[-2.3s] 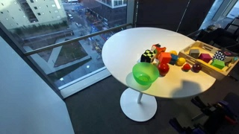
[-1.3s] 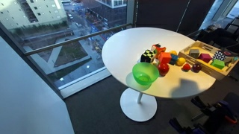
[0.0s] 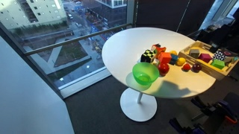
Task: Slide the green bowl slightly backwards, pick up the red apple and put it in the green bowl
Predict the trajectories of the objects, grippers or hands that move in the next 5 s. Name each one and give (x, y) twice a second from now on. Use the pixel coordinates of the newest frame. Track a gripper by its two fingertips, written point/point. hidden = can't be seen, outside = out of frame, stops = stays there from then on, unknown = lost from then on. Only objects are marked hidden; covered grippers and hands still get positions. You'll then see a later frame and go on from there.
gripper: (231, 48)/(213, 52) (212, 54)/(195, 57) (210, 55)/(192, 58) (209, 57)/(191, 61) (196, 64)/(179, 67) (184, 70)/(167, 71) (176, 72)/(160, 72) (169, 72)/(153, 72) (164, 74)/(149, 74) (162, 75)/(147, 75) (163, 77)/(148, 77)

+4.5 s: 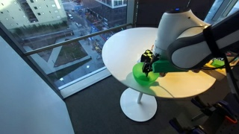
green bowl: (146, 74) (146, 74) (146, 74) (149, 75) (152, 77) (157, 79) (161, 80) stops
gripper: (162, 75)/(147, 76) (163, 77)/(148, 77) (166, 78)/(151, 78) (170, 81)/(154, 81) (177, 83)/(160, 83) (184, 84)/(167, 85) (190, 85)/(172, 85) (191, 82)/(173, 82) (190, 76)/(172, 76) (187, 69)/(169, 68) (181, 66)/(166, 66)

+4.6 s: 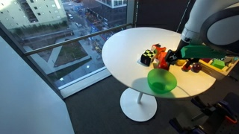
red apple: (163, 68) (163, 68) (163, 68) (163, 68) (163, 67) (162, 66) (162, 61) (162, 58) (164, 64) (169, 74) (168, 79)
gripper: (186, 68)/(169, 67) (180, 66)/(165, 66) (174, 65)/(160, 65) (171, 66)/(157, 65) (168, 68)/(157, 68) (168, 66)/(156, 66) (169, 60)/(156, 60) (169, 57)/(156, 56) (172, 63)/(158, 63) (176, 72)/(162, 74) (176, 77)/(162, 79)

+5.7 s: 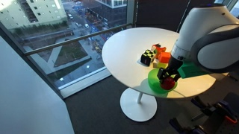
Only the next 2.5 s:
gripper: (174, 81)/(161, 83) (176, 81)/(161, 84) (177, 80)/(161, 82) (182, 76)/(167, 79) (195, 72)/(180, 77) (214, 61)/(197, 68)

